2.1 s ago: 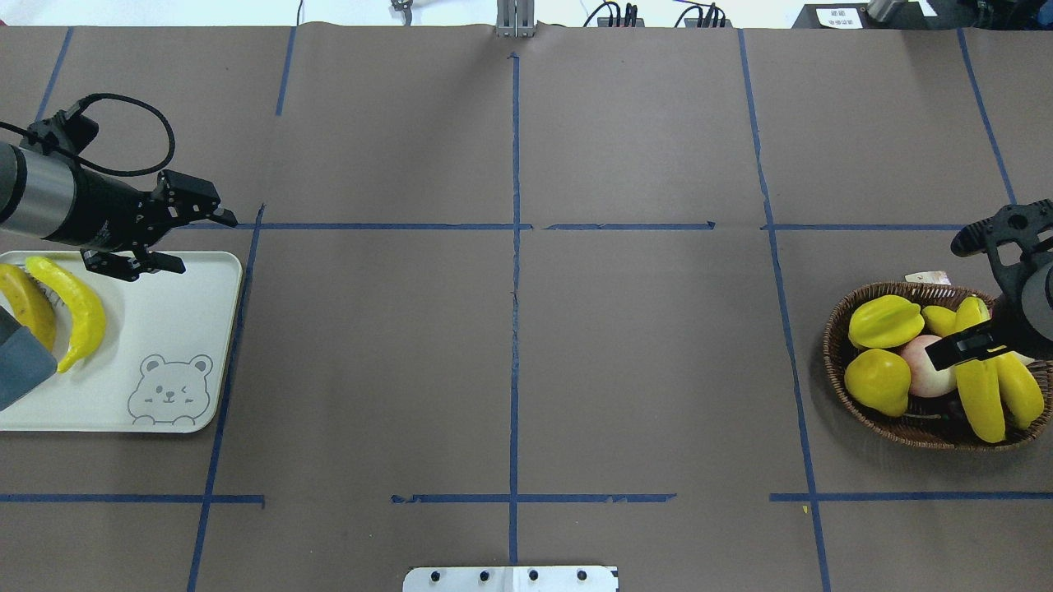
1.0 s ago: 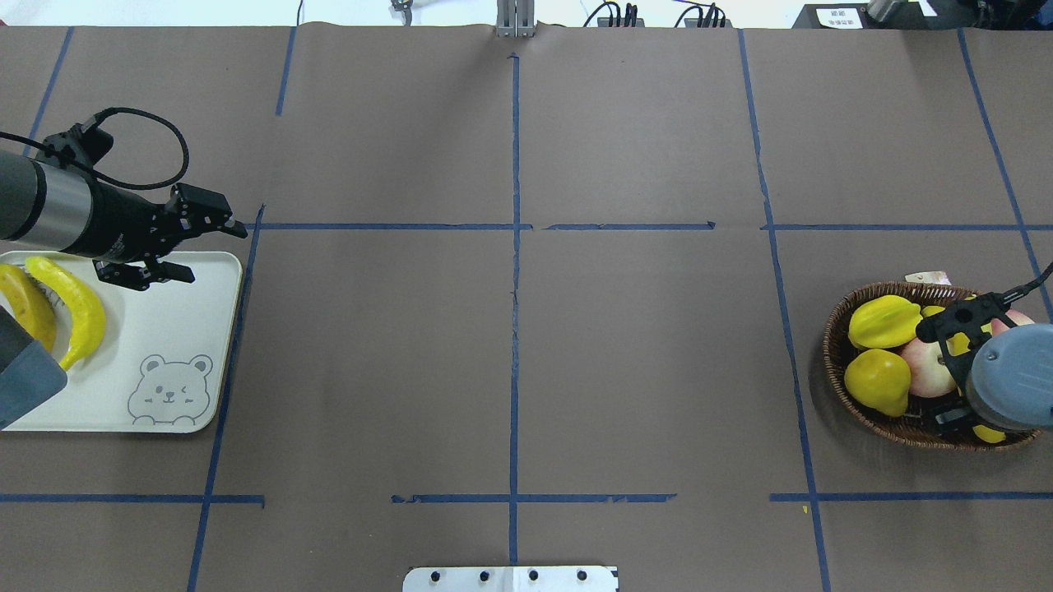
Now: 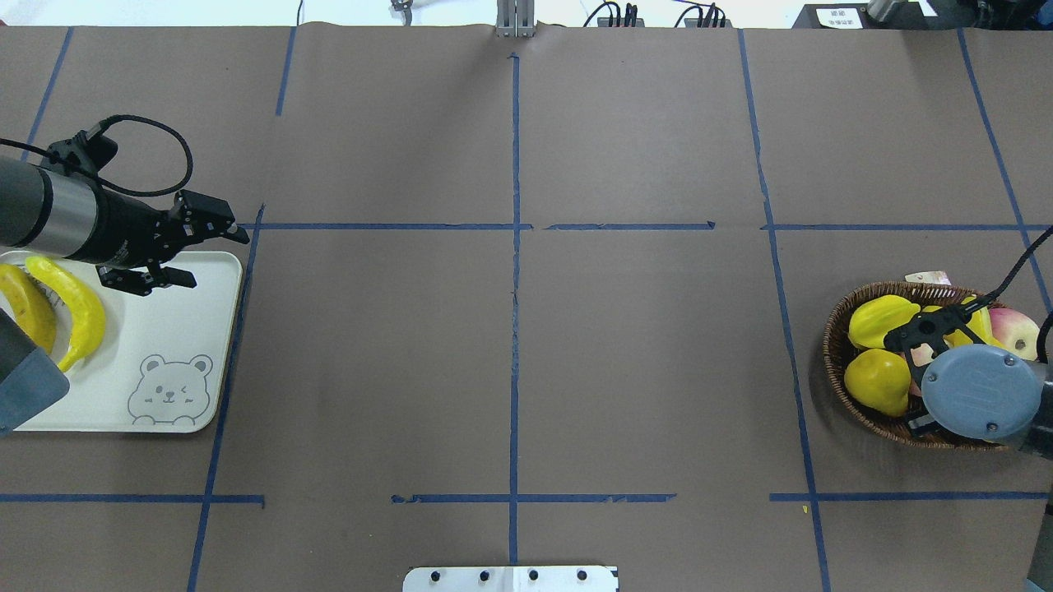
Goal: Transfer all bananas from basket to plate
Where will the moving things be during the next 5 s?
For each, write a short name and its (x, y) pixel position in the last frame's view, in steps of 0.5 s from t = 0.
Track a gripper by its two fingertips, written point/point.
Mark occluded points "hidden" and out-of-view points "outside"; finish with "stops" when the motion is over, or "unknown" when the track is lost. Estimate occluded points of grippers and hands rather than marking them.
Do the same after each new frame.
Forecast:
curved yellow banana: (977, 370) (979, 370) (984, 368) (983, 362) (960, 348) (906, 327) (852, 307) (780, 298) (692, 299) (604, 301) (555, 308)
robot's left gripper: (196, 280)/(245, 240) (198, 281)/(247, 241) (199, 281)/(248, 241) (199, 281)/(248, 241) (199, 280)/(248, 241) (203, 279)/(252, 240) (213, 291)/(264, 254) (231, 301)/(291, 275) (301, 281)/(365, 258) (346, 260)/(407, 237) (378, 242)/(433, 219)
robot's right gripper: (941, 417)/(1006, 393) (962, 410)/(1024, 387) (974, 410)/(1026, 390) (997, 406)/(1029, 394) (1000, 389)/(1033, 376) (929, 357)/(961, 343) (836, 336)/(868, 323) (749, 322)/(780, 314) (655, 314)/(681, 310) (592, 335)/(616, 331) (528, 353)/(552, 350)

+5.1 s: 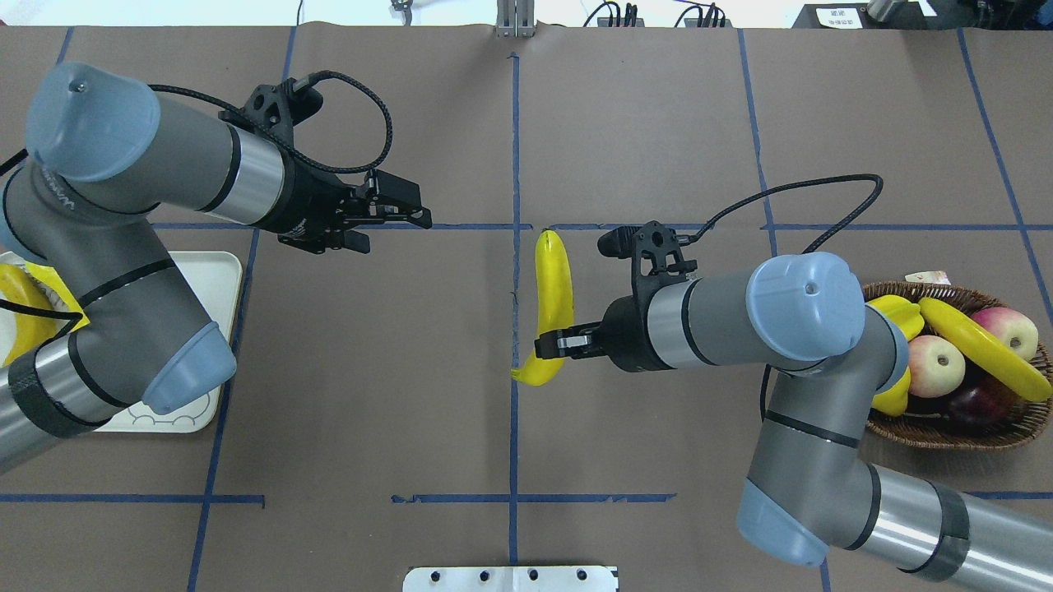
curved yellow banana: (551, 309) (512, 330) (506, 333) (506, 333) (505, 334) (504, 333) (498, 332) (463, 326) (408, 312) (339, 319) (262, 312)
robot's left gripper: (381, 242)/(436, 218) (416, 258)/(467, 238) (468, 292)/(519, 271) (487, 311)/(538, 291) (506, 308)/(532, 298) (511, 306)/(529, 299) (507, 304)/(526, 297) (472, 296)/(490, 288) (415, 276)/(434, 269) (344, 281)/(369, 275) (254, 268)/(276, 254)
robot's right gripper: (523, 355)/(547, 353) (496, 373)/(520, 370) (492, 375)/(516, 372) (491, 376)/(515, 373) (490, 376)/(514, 373) (488, 375)/(513, 373) (474, 372)/(522, 369) (483, 370)/(543, 368) (511, 372)/(574, 371) (563, 369)/(634, 369) (625, 337)/(697, 334)

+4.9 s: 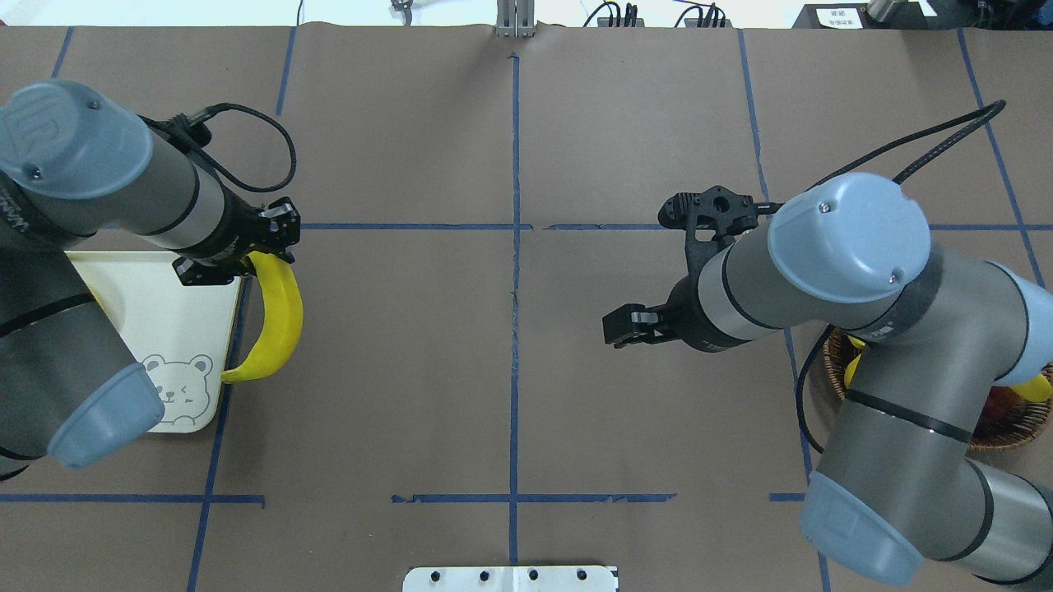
curved yellow banana: (275, 317) (200, 287) (161, 288) (128, 294) stops
robot's left gripper: (269, 273)/(291, 260) (159, 245)/(179, 227) (115, 248)/(132, 230) (98, 265)/(113, 248) (66, 273)/(99, 240) (26, 255)/(76, 208) (75, 260)/(135, 222) (145, 299)/(211, 272) (168, 312)/(234, 288) stops
robot's right gripper: (614, 343)/(685, 341) (682, 320)/(753, 312) (706, 318)/(777, 309) (707, 319)/(778, 309) (709, 319)/(780, 310) (727, 317)/(798, 308) (813, 318)/(882, 298) (932, 334)/(996, 298) (1006, 353)/outside (1010, 384)/outside (1010, 403)/outside

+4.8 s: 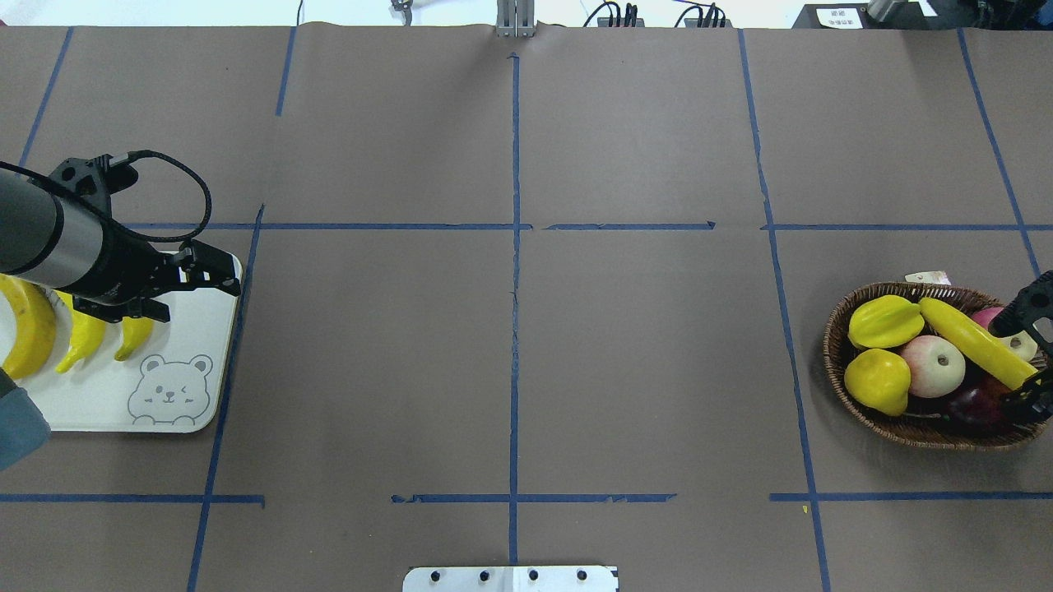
long yellow banana: (986, 345) (982, 345) (978, 344) (980, 340) (982, 335) (984, 328) (967, 318) (935, 297) (884, 268) (804, 255) (646, 273)
robot's left gripper: (170, 314)/(235, 290) (170, 314)/(235, 290) (170, 314)/(235, 291) (170, 314)/(235, 291) (170, 314)/(236, 291) (171, 315)/(236, 290) (174, 313)/(240, 289) (199, 300)/(262, 272) (224, 286)/(287, 257) (273, 270)/(334, 243) (325, 253)/(386, 226)
robot's right gripper: (1011, 398)/outside (1006, 407)/(1050, 362) (1002, 407)/(1038, 368) (1004, 404)/(1037, 367) (1010, 392)/(1031, 369) (1011, 386)/(1032, 363) (994, 380)/(1016, 358) (949, 359)/(970, 339) (861, 318)/(884, 304) (725, 303)/(750, 295) (590, 326)/(620, 321)

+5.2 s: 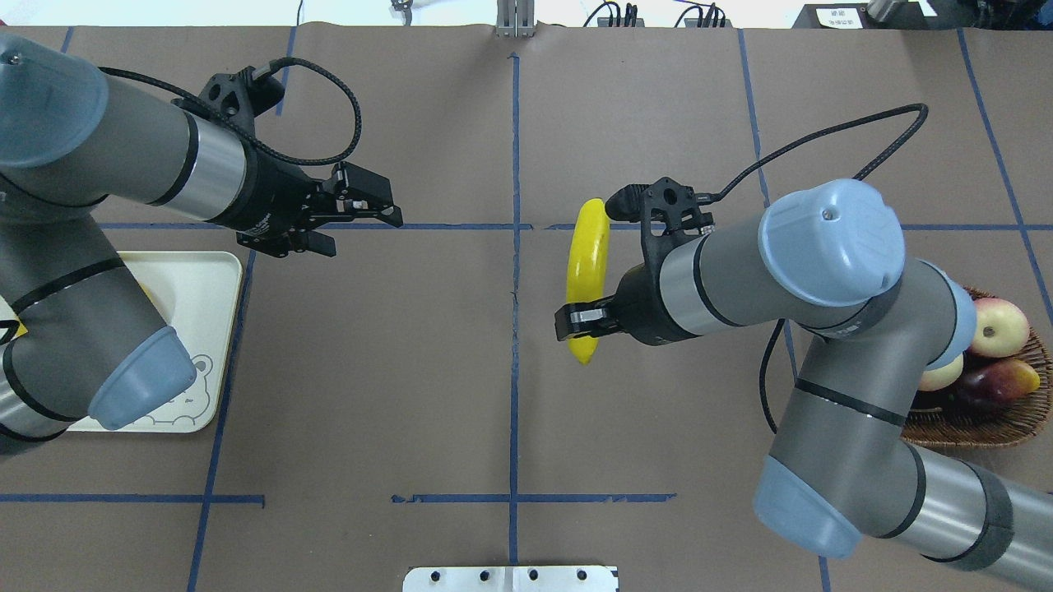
long yellow banana: (586, 280) (544, 295) (514, 307) (511, 312) (509, 315) (508, 316) (508, 316) (515, 317) (508, 312) (458, 299) (387, 295)
robot's left gripper: (341, 246)/(402, 218) (395, 230)/(451, 193) (456, 248)/(510, 208) (487, 272)/(536, 234) (497, 284)/(545, 248) (510, 279)/(544, 254) (514, 276)/(541, 256) (510, 276)/(536, 256) (499, 273)/(523, 255) (448, 259)/(471, 241) (378, 254)/(405, 238)
robot's right gripper: (557, 333)/(588, 329) (501, 350)/(531, 347) (481, 358)/(512, 356) (476, 361)/(506, 360) (475, 362)/(506, 361) (475, 361)/(505, 361) (473, 361)/(504, 360) (463, 357)/(521, 356) (465, 353)/(531, 352) (483, 351)/(549, 351) (521, 347)/(590, 350)

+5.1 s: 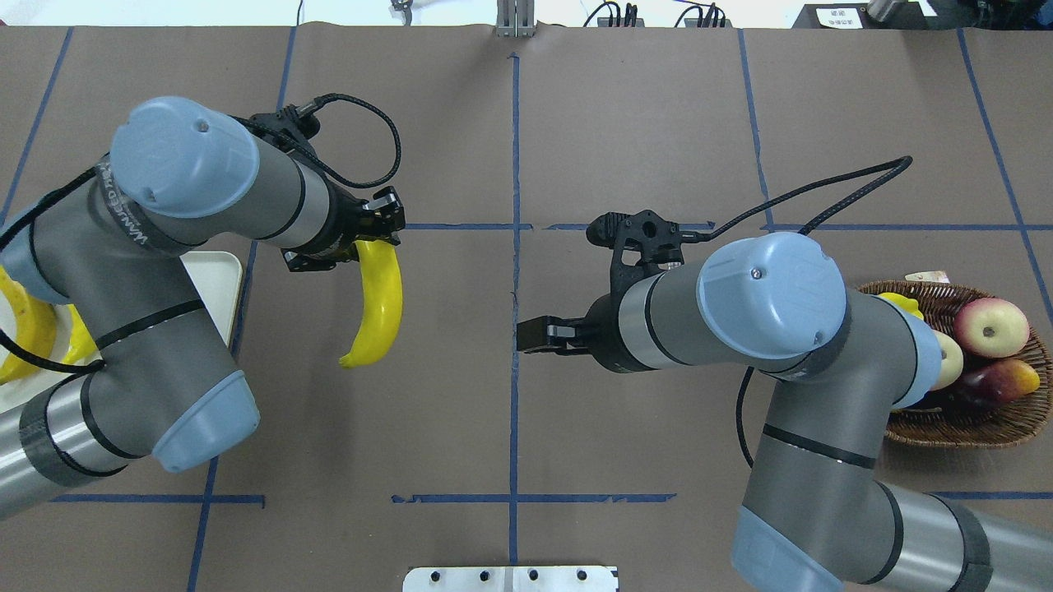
long yellow banana: (377, 296) (273, 302) (219, 300) (200, 294) (181, 286) (161, 261) stops
robot's left gripper: (368, 254)/(395, 239) (257, 260)/(288, 246) (148, 261)/(175, 241) (149, 261)/(168, 237) (138, 261)/(157, 240) (95, 258)/(121, 235) (48, 263)/(106, 224) outside/(56, 218) outside outside outside
robot's right gripper: (527, 346)/(596, 349) (588, 319)/(658, 319) (650, 302)/(719, 295) (666, 301)/(734, 292) (667, 301)/(736, 292) (667, 302)/(736, 293) (673, 299)/(742, 290) (734, 273)/(805, 258) (876, 248)/(942, 222) (1035, 256)/outside outside

